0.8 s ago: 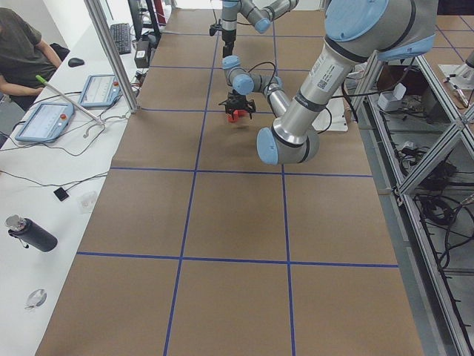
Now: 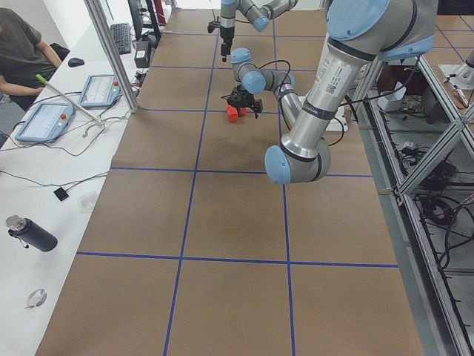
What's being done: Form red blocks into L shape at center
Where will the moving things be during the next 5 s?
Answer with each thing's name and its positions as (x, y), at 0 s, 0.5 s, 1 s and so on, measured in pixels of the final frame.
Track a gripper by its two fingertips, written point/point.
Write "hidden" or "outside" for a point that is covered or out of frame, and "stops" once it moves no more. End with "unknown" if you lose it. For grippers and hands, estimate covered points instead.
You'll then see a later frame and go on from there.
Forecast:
robot's left gripper: (256, 119)/(240, 115) (242, 129)/(228, 119) (220, 155)/(216, 139) (195, 189)/(200, 168) (189, 222)/(197, 199) (190, 244)/(199, 218) (192, 251)/(199, 225) (194, 251)/(197, 224) stops
robot's right gripper: (225, 63)/(229, 56) (218, 48)/(222, 42) (219, 27)/(221, 22) (224, 13)/(225, 8) (228, 8)/(228, 3) (230, 8)/(230, 2) (229, 8)/(229, 2) (229, 7)/(229, 2) (229, 8)/(228, 2) (232, 10)/(230, 5) (233, 10)/(232, 6)

